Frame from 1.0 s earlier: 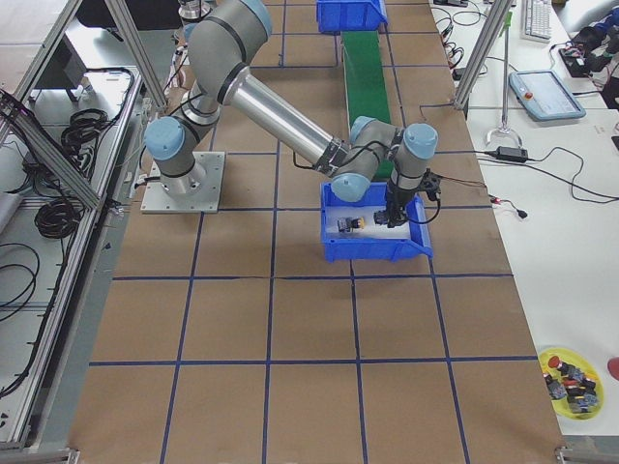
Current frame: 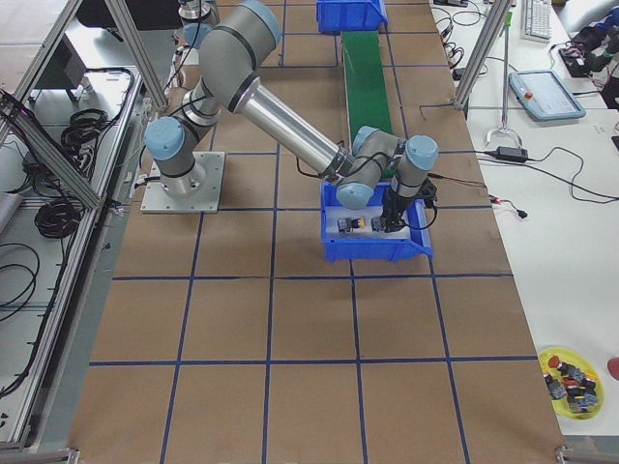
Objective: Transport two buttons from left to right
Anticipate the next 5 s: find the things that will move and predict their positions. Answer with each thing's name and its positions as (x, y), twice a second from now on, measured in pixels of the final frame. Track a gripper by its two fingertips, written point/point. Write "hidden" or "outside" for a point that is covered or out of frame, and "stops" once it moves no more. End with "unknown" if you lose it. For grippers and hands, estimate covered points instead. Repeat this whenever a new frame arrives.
robot's right gripper: (385, 220)/(388, 232) (386, 210)/(392, 234) (391, 185)/(397, 209) (383, 107)/(384, 127) (338, 59)/(338, 77) (321, 48)/(321, 68) (323, 57)/(322, 77) stops

